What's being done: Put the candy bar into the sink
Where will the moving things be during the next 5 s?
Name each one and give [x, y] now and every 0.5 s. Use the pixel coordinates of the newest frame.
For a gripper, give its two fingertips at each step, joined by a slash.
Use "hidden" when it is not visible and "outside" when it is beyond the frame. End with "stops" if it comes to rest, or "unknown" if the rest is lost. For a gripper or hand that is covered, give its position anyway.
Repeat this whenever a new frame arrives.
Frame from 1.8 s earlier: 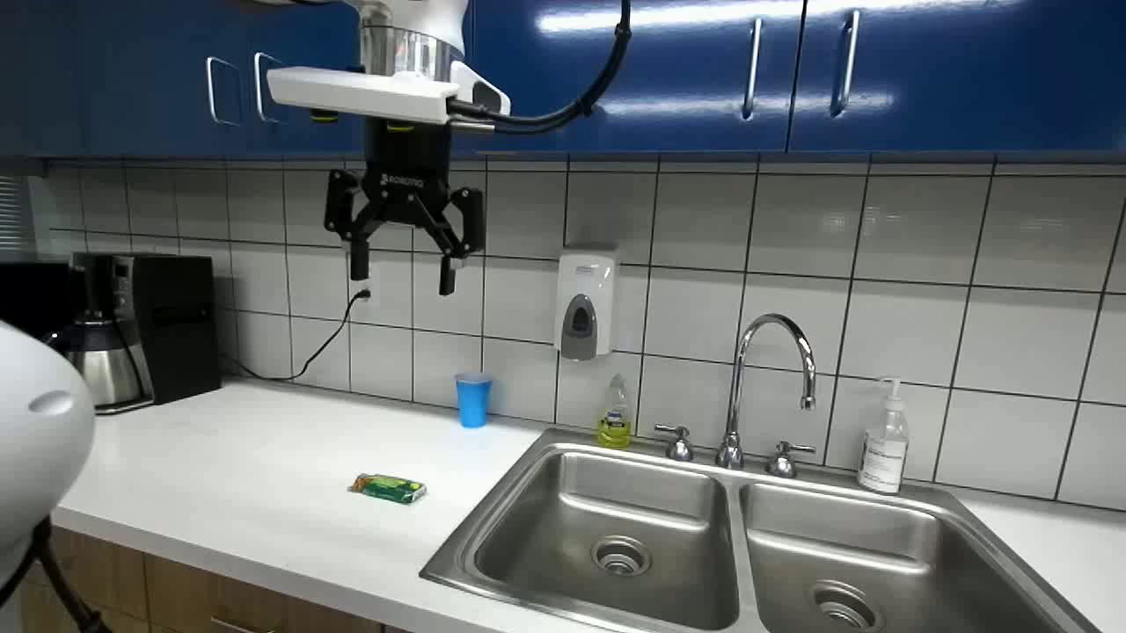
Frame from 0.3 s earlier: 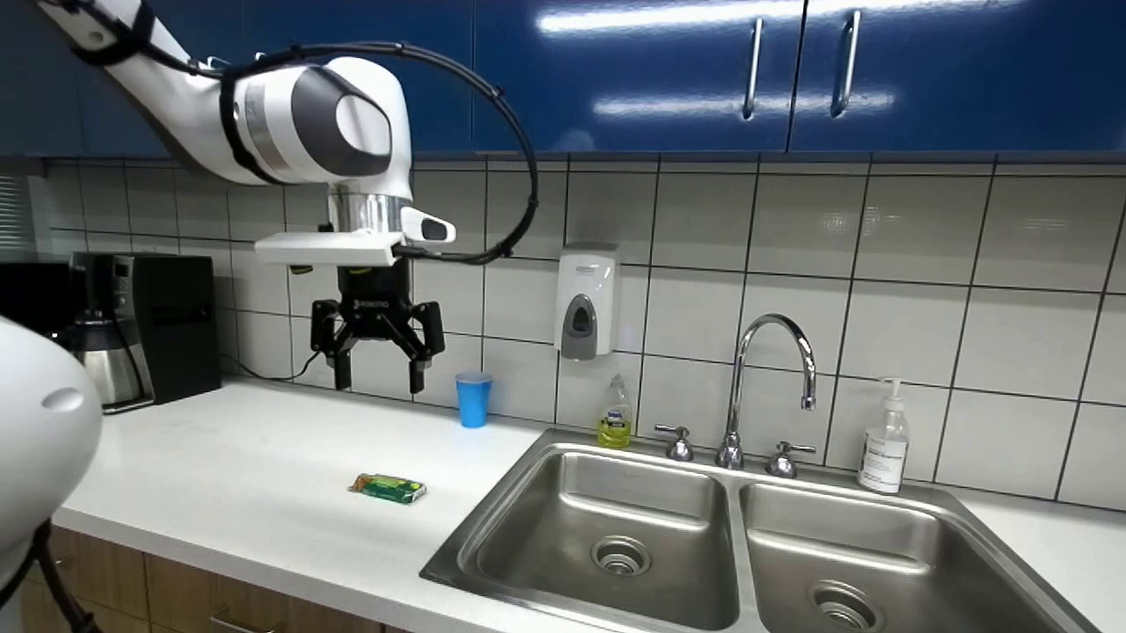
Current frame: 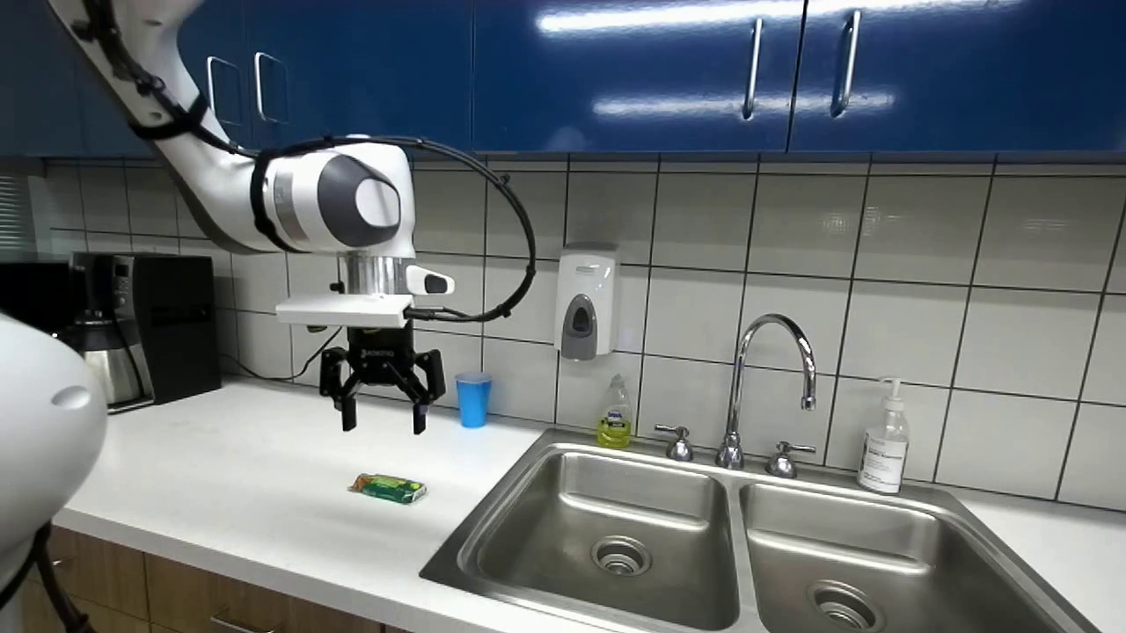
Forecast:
gripper: [419, 430]/[353, 429] [417, 454]/[354, 454] [417, 454]/[358, 457] [420, 455]/[362, 458] [431, 457]/[373, 458] [426, 457]/[371, 458] [415, 467]/[362, 466] [410, 471]/[359, 469] [411, 476]/[362, 473] stops

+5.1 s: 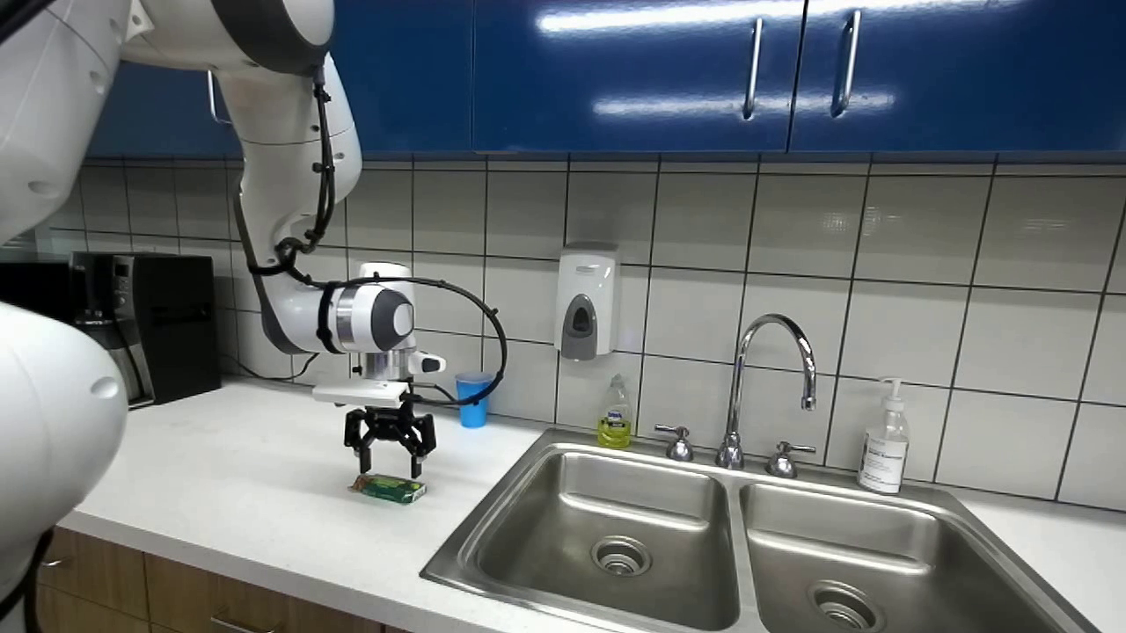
gripper: [416, 475]/[368, 472] [417, 473]/[364, 474] [411, 468]/[356, 476] [404, 469]/[354, 483] [403, 473]/[363, 490] [405, 468]/[371, 487] [404, 466]/[370, 486] [397, 468]/[362, 487] stops

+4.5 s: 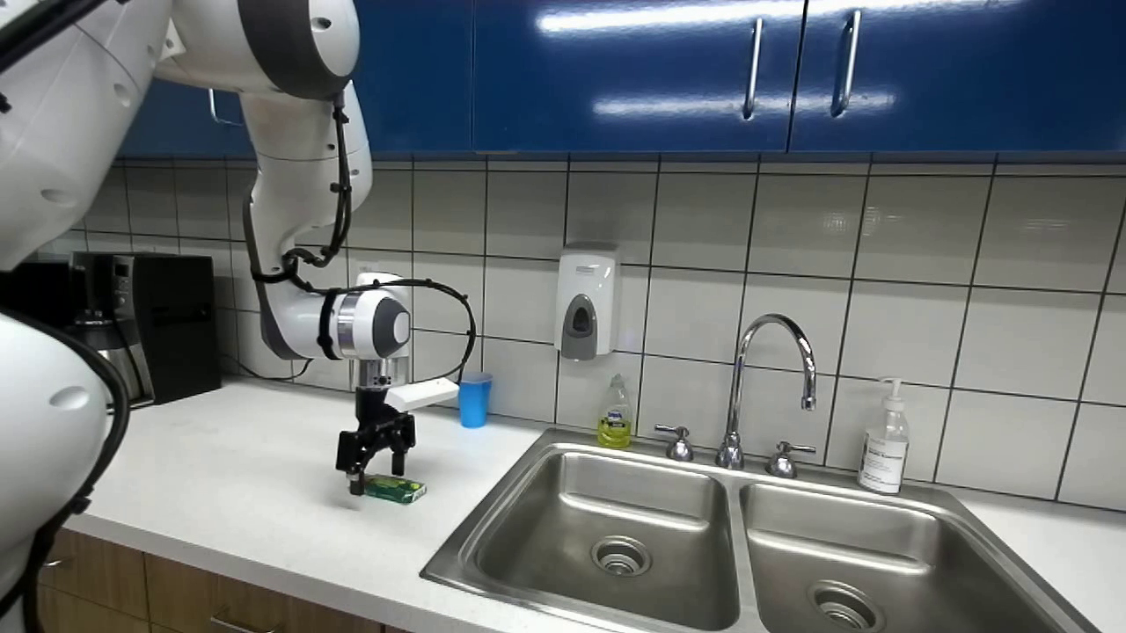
green candy bar: [387, 489] [387, 489] [387, 489] [387, 489] [387, 489] [387, 489] [387, 489] [390, 486] [394, 482] [396, 470] [402, 457]
gripper: [396, 474]/[361, 493] [397, 476]/[363, 495] [397, 477]/[363, 496] [398, 478]/[364, 497] [399, 480]/[365, 499] [400, 481]/[366, 500] [398, 486]/[381, 495] [397, 486]/[383, 495] [403, 481]/[388, 489] [405, 469]/[389, 476] [411, 459]/[390, 465]

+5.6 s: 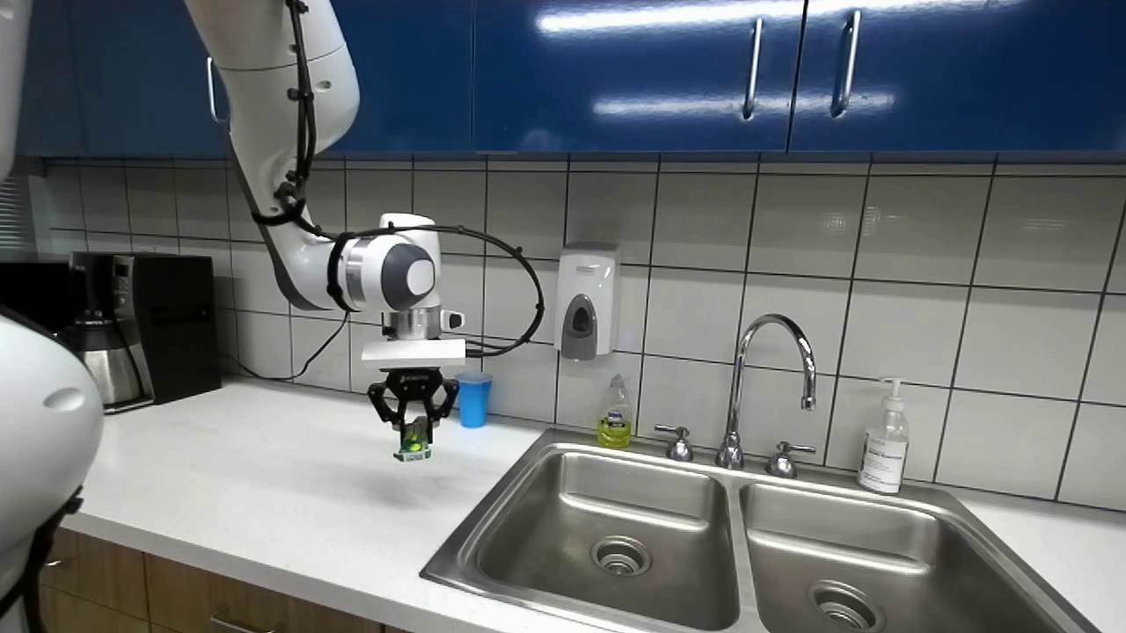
green candy bar: [415, 440] [432, 436] [469, 440] [513, 458] [551, 471] [573, 492] [584, 515] [583, 541] [579, 570] [582, 583] [583, 589]
gripper: [429, 441]/[406, 443] [448, 437]/[426, 437] [481, 444]/[461, 442] [526, 464]/[505, 461] [565, 477]/[544, 472] [584, 497]/[562, 491] [598, 521]/[576, 515] [597, 550]/[576, 545] [591, 581]/[570, 576] [592, 599]/[572, 594] [594, 602]/[574, 598]

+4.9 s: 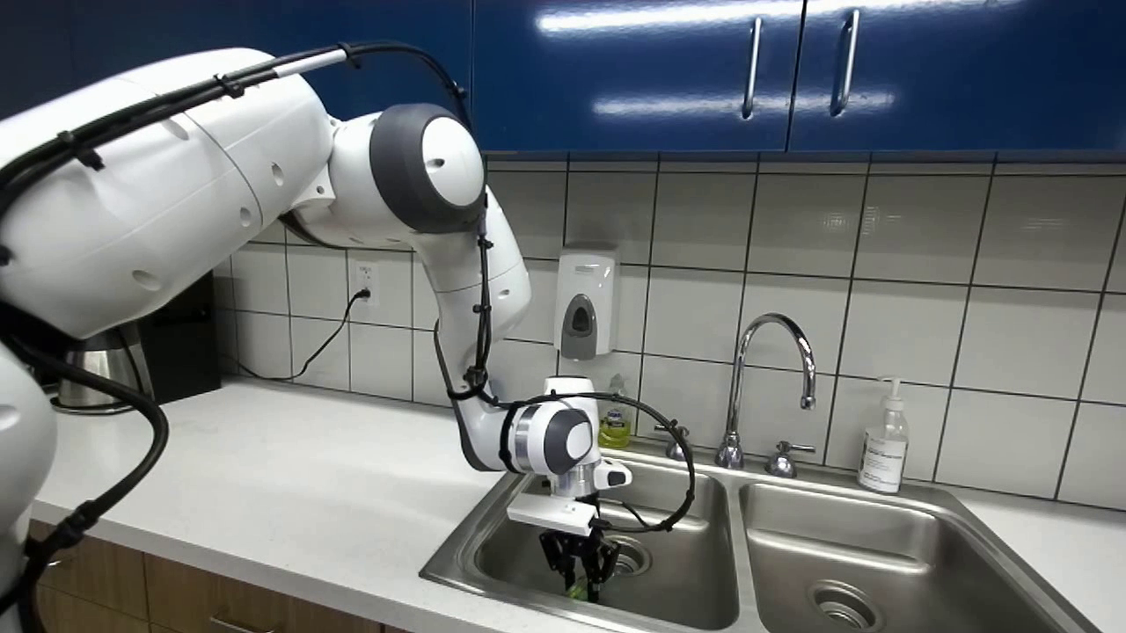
gripper: [594, 603]/[573, 598] [596, 599]/[575, 595] [604, 597]/[560, 587] [607, 572]/[560, 563] [613, 539]/[565, 530] [611, 486]/[560, 480] [563, 462]/[510, 456] [496, 459]/[440, 453] [448, 454]/[388, 452] stops

